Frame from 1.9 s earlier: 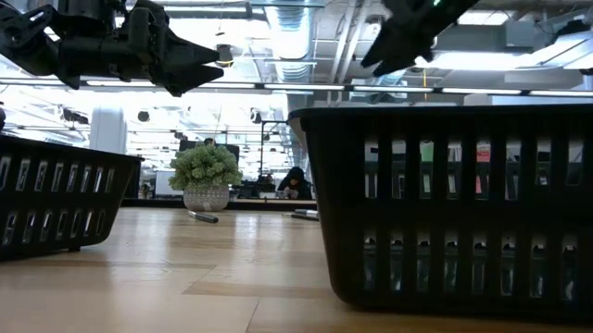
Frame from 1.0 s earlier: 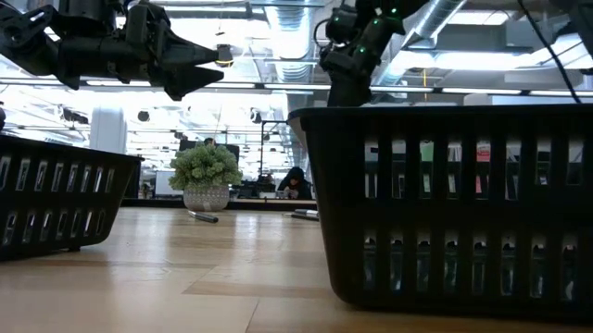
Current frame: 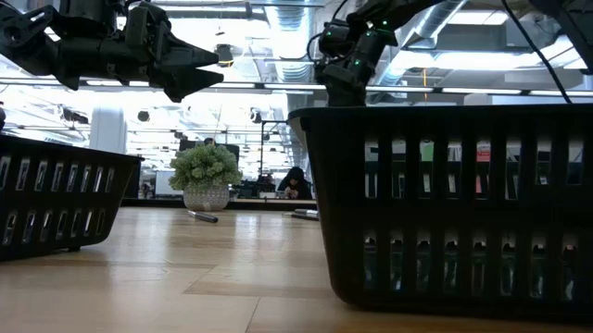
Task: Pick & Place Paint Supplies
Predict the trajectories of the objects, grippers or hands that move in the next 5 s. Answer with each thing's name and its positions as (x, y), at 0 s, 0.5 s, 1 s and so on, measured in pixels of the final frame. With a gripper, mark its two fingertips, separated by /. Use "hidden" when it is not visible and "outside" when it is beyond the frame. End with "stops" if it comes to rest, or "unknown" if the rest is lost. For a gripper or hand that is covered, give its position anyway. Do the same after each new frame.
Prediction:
blue paint bottle: hidden hidden hidden hidden hidden (380, 93) (428, 73) (454, 88) (454, 127) hidden hidden
robot's right gripper: (327, 125)/(335, 131) (329, 134)/(336, 140) (330, 135)/(333, 137) (329, 134)/(331, 136) (338, 110)/(339, 112) (383, 42)/(384, 47) (443, 16)/(444, 21) (447, 36)/(448, 41) (444, 80)/(444, 83) (447, 111)/(447, 113) (452, 116)/(452, 118)

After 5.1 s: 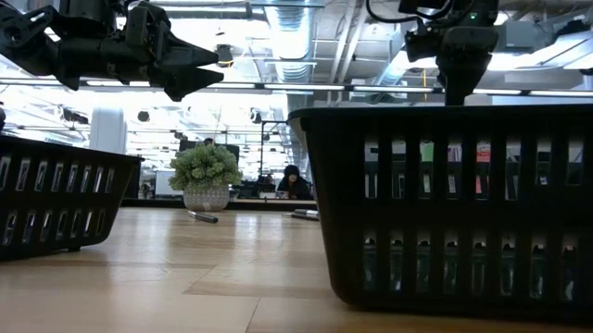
robot's right gripper: (453, 117)/(452, 119) (448, 111)/(448, 113) (456, 73)/(457, 77) (483, 109)/(485, 112) (486, 111)/(487, 114) (485, 110)/(487, 114) (484, 109)/(487, 115) (452, 79)/(456, 84) (425, 63)/(423, 73) (490, 73)/(475, 88) outside

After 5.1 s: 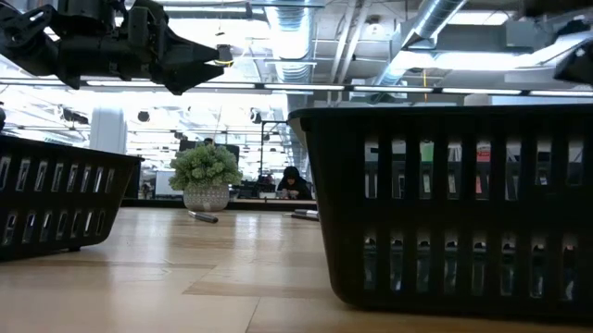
red-handled scissors: hidden hidden hidden hidden hidden (491, 57) (508, 190) (496, 268) stops
black slotted basket: (459, 209) (459, 209) (459, 209) (459, 209) (459, 209) (459, 209) (456, 209) (447, 209) stops
robot's right gripper: outside outside outside outside outside (586, 1)/(586, 1) outside outside/(575, 154) (512, 32)/(491, 53) outside/(564, 135) outside/(563, 205)

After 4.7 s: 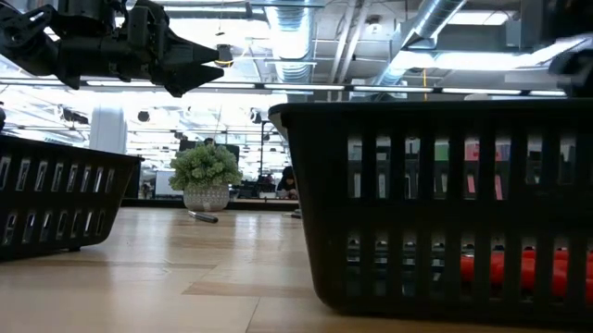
robot's right gripper: outside/(575, 182) outside/(583, 186) outside outside outside/(468, 7) (589, 151)/(564, 166) outside/(574, 202) outside outside outside outside

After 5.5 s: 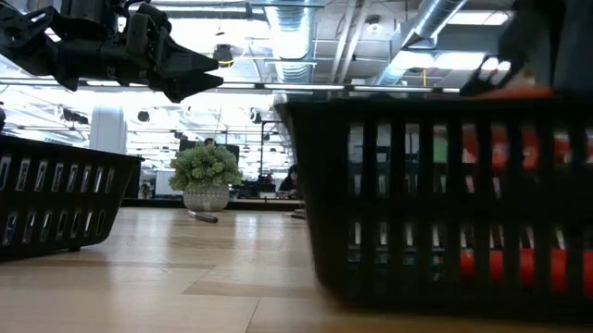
orange-handled scissors: (491, 132) (497, 197) (502, 263) stops
robot's right gripper: (562, 109)/(562, 109) (580, 94)/(552, 116) outside outside (468, 106)/(453, 110) (533, 148)/(505, 155) (552, 212)/(527, 206) (551, 219)/(527, 213) (543, 221)/(523, 212) (542, 215)/(522, 211) (509, 196)/(509, 196)

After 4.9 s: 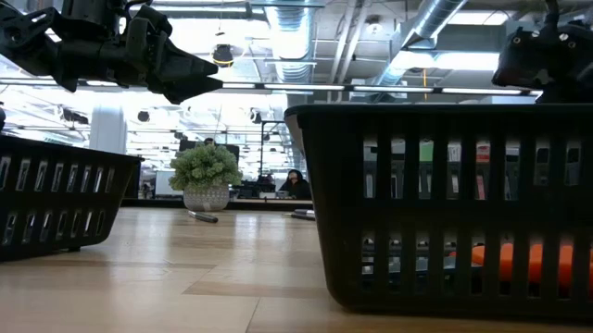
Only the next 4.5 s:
pink-handled scissors: hidden hidden hidden hidden hidden hidden hidden hidden (449, 68) (466, 190)
robot's right gripper: (513, 196)/(513, 196) (505, 233)/(505, 233) (565, 200)/(565, 200) outside outside outside outside outside (520, 72)/(520, 72) (534, 153)/(515, 156)

